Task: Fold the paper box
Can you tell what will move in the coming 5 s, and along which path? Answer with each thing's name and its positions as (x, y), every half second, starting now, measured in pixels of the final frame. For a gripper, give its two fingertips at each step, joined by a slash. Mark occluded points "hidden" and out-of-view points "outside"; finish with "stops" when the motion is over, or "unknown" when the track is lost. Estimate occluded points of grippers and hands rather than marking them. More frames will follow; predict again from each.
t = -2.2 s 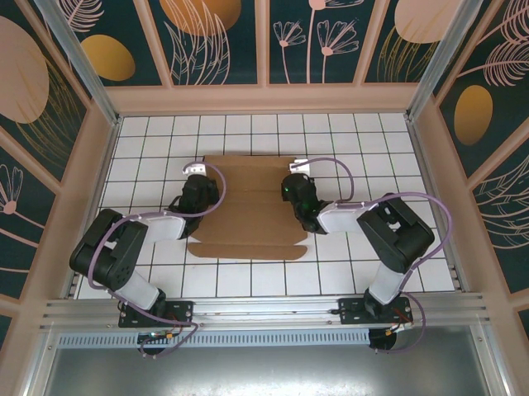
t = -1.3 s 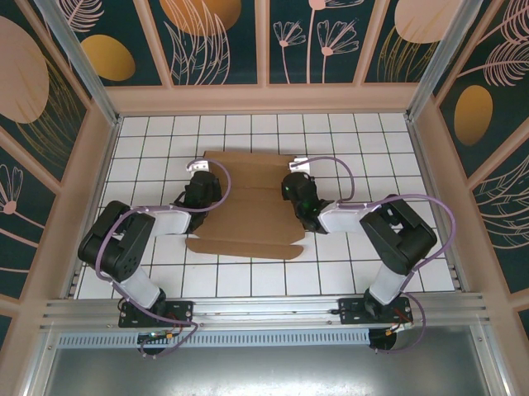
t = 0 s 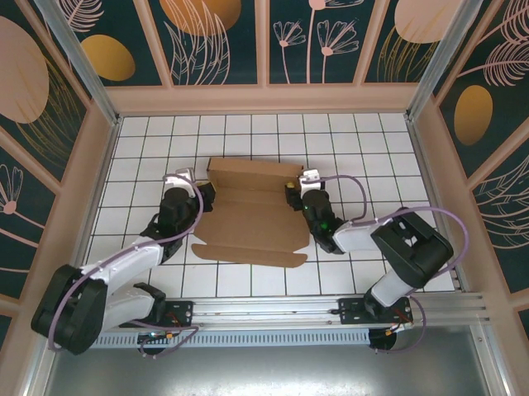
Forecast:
brown cardboard box: (252, 213) (253, 213) (253, 212) (253, 212) (254, 213) (253, 212) (250, 210) (248, 209) (251, 207) (261, 199) (249, 196)
robot's left gripper: (202, 184)/(210, 183) (197, 157)/(211, 155) (198, 164)/(210, 161) (198, 163)/(212, 159) (188, 145)/(205, 143) (181, 153)/(208, 148) (160, 155)/(188, 143) (145, 156)/(174, 141) (147, 157)/(176, 142) (148, 156)/(176, 141) (154, 156)/(181, 142)
robot's right gripper: (292, 182)/(312, 179) (293, 179)/(314, 172) (295, 162)/(311, 160) (299, 163)/(315, 161) (283, 149)/(283, 149) (273, 161)/(273, 161) (306, 154)/(306, 154) (281, 188)/(291, 189) (263, 183)/(273, 184) (290, 193)/(296, 198) (286, 170)/(300, 169)

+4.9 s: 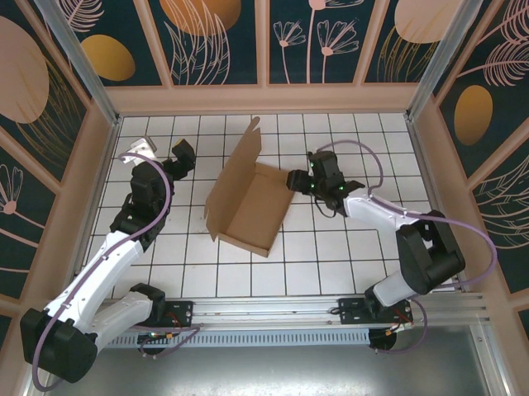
brown cardboard box: (249, 196) (249, 196) (249, 196) (249, 191) (249, 184) (257, 177) (262, 175) (262, 175) (262, 175) (259, 175) (256, 173)
robot's left gripper: (152, 156)/(180, 142) (156, 156)/(184, 143) (159, 157)/(186, 144) (159, 157)/(186, 144) (159, 157)/(186, 143) (158, 156)/(186, 143) (161, 161)/(188, 149) (161, 160)/(187, 153) (159, 168)/(185, 158) (162, 171)/(186, 161) (169, 166)/(196, 161)
robot's right gripper: (291, 179)/(306, 181) (275, 158)/(286, 147) (273, 174)/(279, 167) (273, 175)/(274, 174) (287, 177)/(288, 176) (294, 175)/(301, 172) (297, 183)/(314, 181) (322, 155)/(338, 144) (309, 142)/(320, 126) (301, 141)/(303, 138) (297, 146)/(297, 146)

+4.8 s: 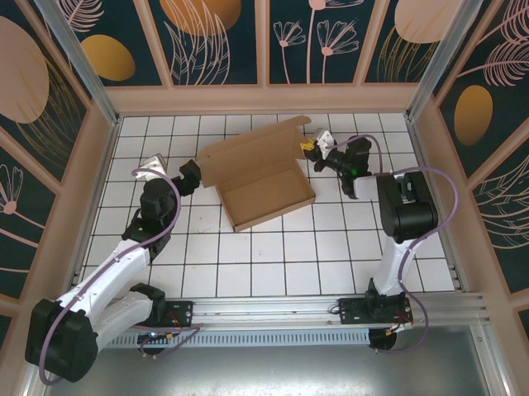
brown cardboard box: (257, 173) (254, 172) (257, 168) (257, 168) (254, 165) (248, 165) (240, 169) (240, 167) (240, 164) (239, 166) (238, 173)
robot's left gripper: (165, 170)/(189, 161) (180, 164)/(209, 171) (180, 164)/(205, 173) (192, 148)/(210, 160) (205, 153)/(205, 153) (199, 154)/(200, 155) (194, 157)/(196, 157) (195, 157)/(198, 157) (195, 157)/(198, 157) (195, 157)/(197, 156) (195, 163)/(196, 163)
robot's right gripper: (301, 144)/(302, 144) (300, 146)/(300, 146) (304, 146)/(304, 146) (304, 146)/(304, 146) (302, 145)/(303, 145) (293, 148)/(293, 147) (283, 155)/(284, 155) (277, 151)/(279, 150) (276, 146)/(276, 145) (275, 147)/(275, 147) (281, 158)/(281, 158)

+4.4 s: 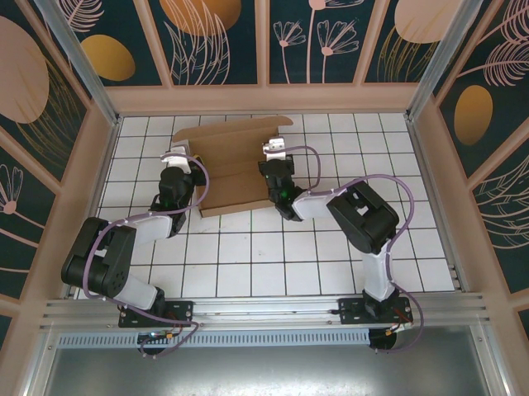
brown cardboard box: (240, 164) (238, 172) (236, 180) (235, 187) (234, 191) (233, 194) (235, 197) (238, 197) (241, 197) (242, 198) (245, 197)
robot's left gripper: (195, 157)/(198, 156) (196, 161)/(196, 161) (194, 170)/(194, 170) (191, 176)/(191, 176) (189, 182)/(189, 182) (191, 190)/(191, 190) (195, 190)/(195, 190) (198, 189)/(198, 189) (198, 187)/(198, 186) (205, 184)/(205, 184) (210, 182)/(210, 182)
robot's right gripper: (275, 147)/(275, 147) (281, 156)/(281, 156) (282, 166)/(282, 166) (279, 172)/(279, 172) (277, 179)/(277, 179) (276, 192)/(276, 192) (275, 198)/(282, 196) (281, 211)/(295, 206) (303, 193)/(315, 192) (282, 167)/(287, 164) (229, 200)/(240, 188)

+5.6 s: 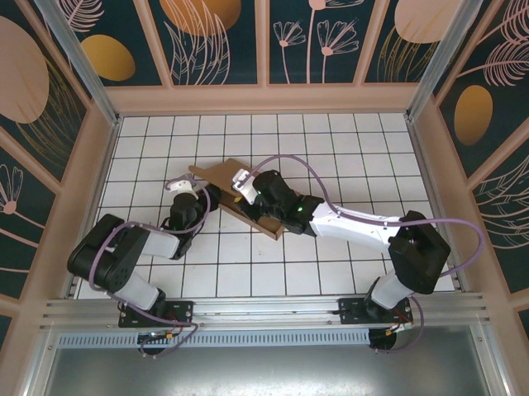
brown cardboard box: (249, 196) (260, 190) (260, 191) (260, 191) (260, 193) (260, 198) (261, 198) (261, 198) (260, 198) (259, 196) (257, 193)
robot's left gripper: (207, 188)/(216, 184) (178, 192)/(186, 187) (186, 147)/(202, 141) (232, 157)/(238, 156) (237, 172)/(241, 171) (228, 175)/(238, 170) (212, 177)/(224, 172) (220, 178)/(227, 176) (221, 177)/(226, 175) (223, 173)/(226, 172) (223, 173)/(224, 172)
robot's right gripper: (238, 199)/(243, 192) (246, 203)/(253, 194) (243, 219)/(254, 207) (272, 181)/(276, 180) (287, 193)/(288, 193) (315, 173)/(328, 178) (310, 187)/(326, 194) (302, 191)/(318, 199) (300, 190)/(319, 195) (308, 188)/(322, 199) (297, 191)/(307, 202)

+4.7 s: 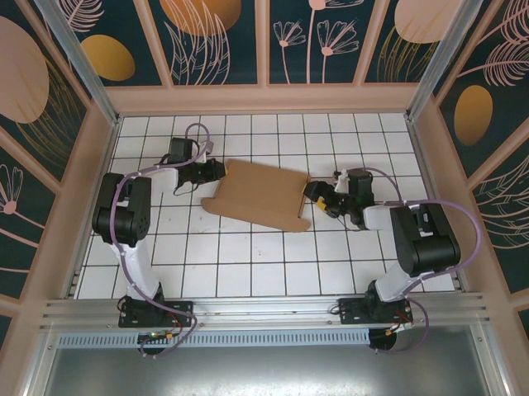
brown cardboard box: (259, 195) (256, 192) (253, 189) (252, 188) (253, 187) (260, 186) (263, 183) (263, 182) (263, 182) stops
robot's left gripper: (223, 173)/(225, 172) (221, 170)/(222, 170) (216, 169)/(216, 169) (215, 169)/(215, 169) (213, 171)/(215, 170) (202, 173)/(209, 164) (229, 198)/(235, 186) (233, 195)/(239, 183) (238, 193)/(243, 182) (243, 188)/(247, 177) (242, 183)/(250, 175)
robot's right gripper: (303, 190)/(315, 202) (292, 187)/(299, 201) (294, 185)/(307, 197) (285, 180)/(294, 192) (278, 188)/(282, 195) (281, 191)/(285, 198) (281, 190)/(285, 198) (281, 190)/(284, 198) (280, 189)/(282, 198) (280, 187)/(282, 197) (284, 185)/(283, 195)

